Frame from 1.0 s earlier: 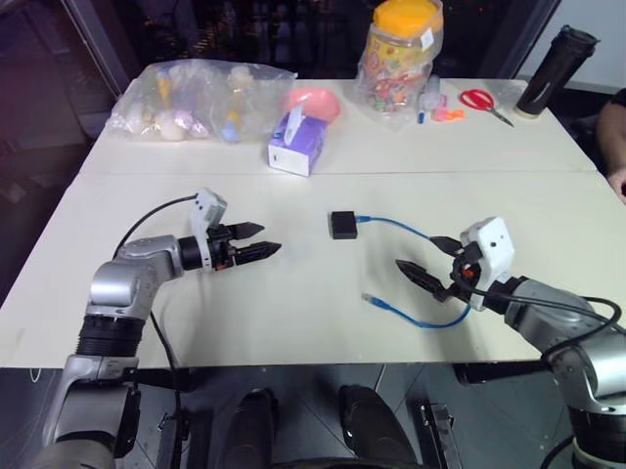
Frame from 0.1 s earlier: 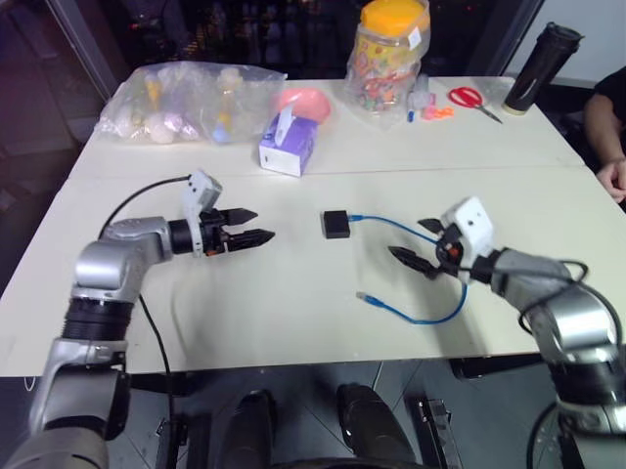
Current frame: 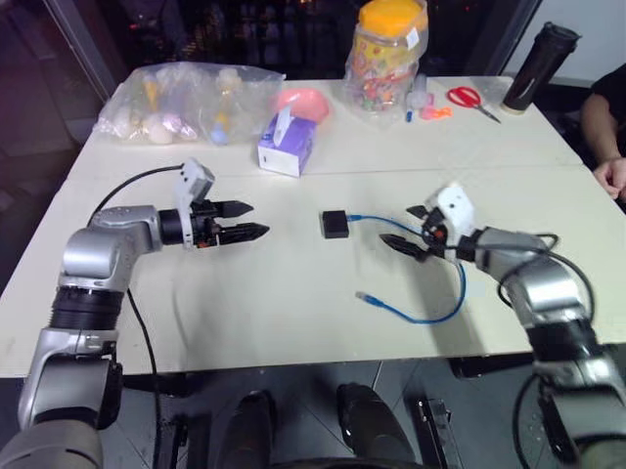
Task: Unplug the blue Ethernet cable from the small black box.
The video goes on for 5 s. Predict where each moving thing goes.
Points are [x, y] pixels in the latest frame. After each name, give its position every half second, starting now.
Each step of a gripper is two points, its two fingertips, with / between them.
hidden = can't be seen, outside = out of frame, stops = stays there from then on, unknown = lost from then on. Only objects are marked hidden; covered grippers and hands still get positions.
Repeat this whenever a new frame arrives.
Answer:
small black box: [335, 225] [330, 220] [332, 210] [339, 189] [337, 185] [325, 177] [331, 180] [338, 187] [335, 188] [338, 192] [341, 199]
blue Ethernet cable: [418, 271] [416, 271] [416, 265] [419, 251] [419, 249] [406, 233] [423, 230] [430, 236] [434, 235] [441, 254] [448, 275]
left gripper: [254, 208]/[270, 229] [255, 219]/[272, 238] [269, 208]/[285, 224] [310, 173]/[319, 183] [334, 177]/[337, 183] [321, 171]/[324, 176] [327, 175]/[330, 177] [335, 181]/[338, 183] [332, 182]/[335, 184] [335, 187]/[339, 191] [339, 194]/[344, 202]
right gripper: [379, 234]/[405, 209] [355, 225]/[368, 211] [348, 206]/[351, 201] [358, 183]/[360, 176] [358, 179]/[359, 171] [369, 215]/[402, 178] [357, 169]/[361, 168] [352, 170]/[356, 166] [353, 164]/[356, 162] [377, 180]/[381, 176] [408, 200]/[412, 195]

